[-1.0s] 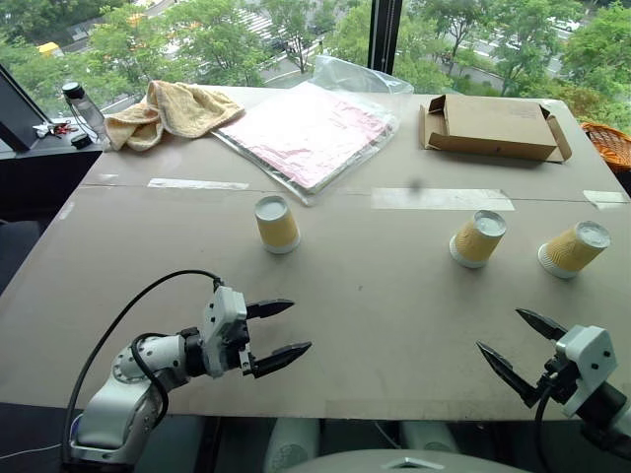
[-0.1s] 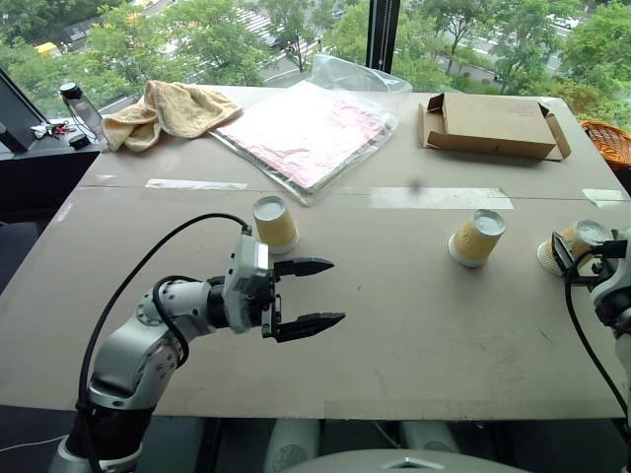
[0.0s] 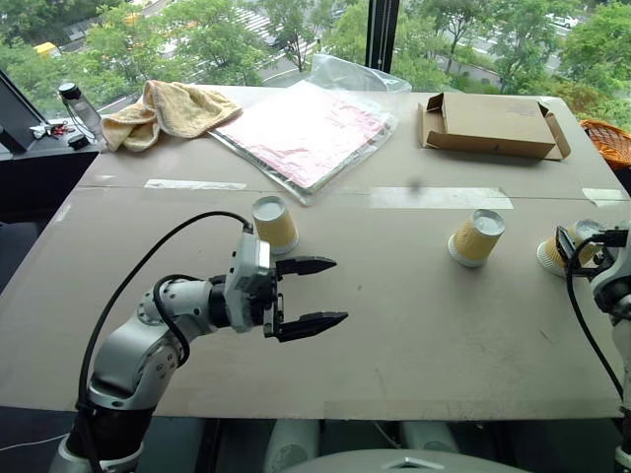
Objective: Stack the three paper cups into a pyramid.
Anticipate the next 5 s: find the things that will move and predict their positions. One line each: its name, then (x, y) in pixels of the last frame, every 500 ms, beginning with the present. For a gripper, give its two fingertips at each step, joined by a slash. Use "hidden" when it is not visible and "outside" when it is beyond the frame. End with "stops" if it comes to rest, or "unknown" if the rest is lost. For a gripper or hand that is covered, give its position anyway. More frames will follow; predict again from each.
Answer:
yellow ribbed paper cup: (573, 249) (526, 277) (479, 305) (412, 270) (402, 259) stops
yellow ribbed paper cup: (276, 225) (276, 225) (276, 225) (276, 225) (276, 225) (276, 225) (287, 226) (304, 228) (324, 233) (355, 253) (363, 255)
left gripper: (337, 263)/(348, 314) (323, 274)/(334, 324) (309, 286)/(320, 334) (287, 294)/(297, 342) (265, 277)/(279, 316) (239, 246)/(261, 272) (250, 223)/(273, 244) (288, 214)/(305, 234) (325, 210)/(339, 231) (360, 229)/(371, 253) (369, 231)/(379, 256)
right gripper: (558, 227)/(600, 226) (512, 261)/(547, 249) (466, 295)/(493, 273) (396, 264)/(419, 240) (390, 257)/(416, 223) (400, 257)/(432, 211) (411, 282)/(443, 228) (418, 301)/(452, 247) (424, 315)/(459, 262) (426, 323)/(465, 274) (428, 328)/(470, 281)

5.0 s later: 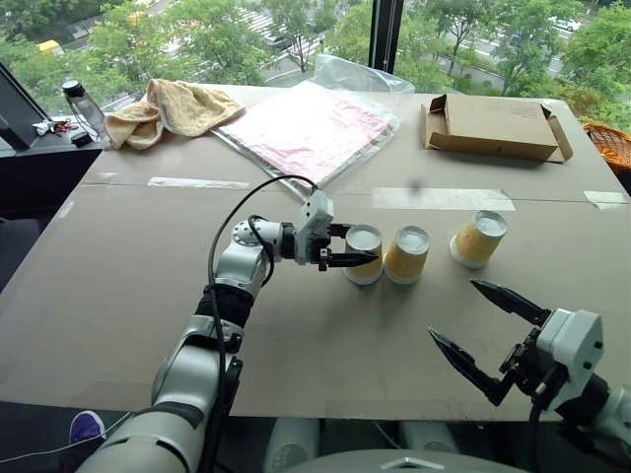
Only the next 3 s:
yellow ribbed paper cup: (477, 238) (477, 238) (477, 238) (475, 225) (432, 183) (396, 210) (391, 224)
left gripper: (369, 231)/(379, 256) (356, 237)/(363, 271) (343, 244)/(348, 286) (328, 255)/(335, 298) (280, 257)/(288, 298) (245, 263)/(250, 305) (245, 242)/(250, 285)
right gripper: (428, 328)/(470, 281) (448, 282)/(489, 248) (468, 235)/(508, 215) (466, 213)/(495, 199) (424, 174)/(452, 147) (385, 204)/(410, 171) (377, 228)/(407, 184)

